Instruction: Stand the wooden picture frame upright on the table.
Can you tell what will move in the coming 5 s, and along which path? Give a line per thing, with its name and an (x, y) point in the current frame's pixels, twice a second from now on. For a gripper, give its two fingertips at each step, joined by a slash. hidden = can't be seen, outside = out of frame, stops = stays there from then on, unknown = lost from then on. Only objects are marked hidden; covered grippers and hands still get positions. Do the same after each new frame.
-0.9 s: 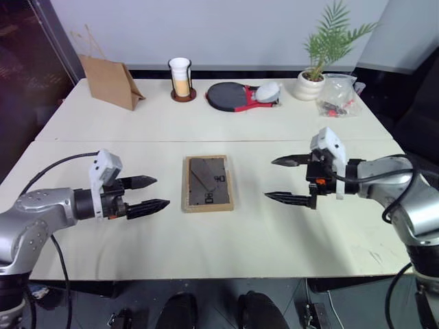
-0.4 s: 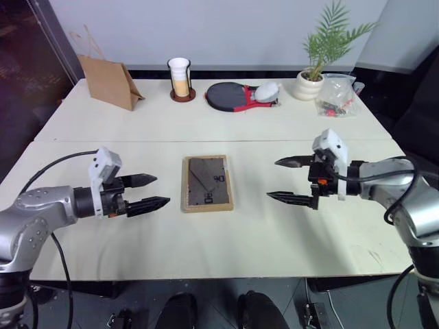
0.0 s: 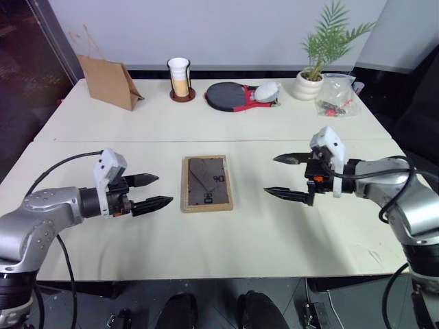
wooden picture frame: (207, 183) (207, 183) (207, 188) (207, 193) (206, 196) (205, 197) (201, 196) (201, 193) (207, 177) (211, 171) (210, 168)
left gripper: (159, 178)/(173, 198) (167, 182)/(168, 184) (173, 188)/(174, 190) (179, 194)/(179, 196) (183, 199)/(184, 200) (185, 206)/(190, 202) (191, 210)/(196, 204) (193, 208)/(196, 204) (199, 197)/(202, 193) (205, 191)/(208, 187) (205, 188)/(208, 184)
right gripper: (273, 159)/(263, 189) (255, 172)/(255, 174) (246, 181)/(246, 183) (237, 190)/(237, 193) (232, 196)/(232, 199) (236, 199)/(236, 201) (225, 207)/(225, 209) (222, 208)/(222, 211) (240, 156)/(237, 163) (221, 141)/(215, 164) (212, 137)/(204, 167)

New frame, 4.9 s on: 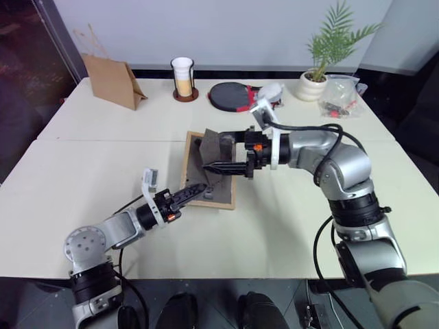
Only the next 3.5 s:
wooden picture frame: (209, 169) (214, 164) (209, 161) (207, 164) (207, 164) (210, 160) (210, 163) (202, 171)
left gripper: (204, 189)/(207, 185) (209, 185)/(211, 181) (205, 182)/(208, 178) (203, 184)/(205, 179) (187, 188)/(194, 186) (156, 181)/(171, 187) (145, 165)/(162, 177) (152, 165)/(169, 180)
right gripper: (209, 137)/(202, 167) (221, 136)/(213, 169) (251, 114)/(248, 149) (225, 130)/(228, 153) (211, 140)/(216, 155) (216, 154)/(217, 166) (217, 178)/(215, 192) (219, 184)/(215, 207)

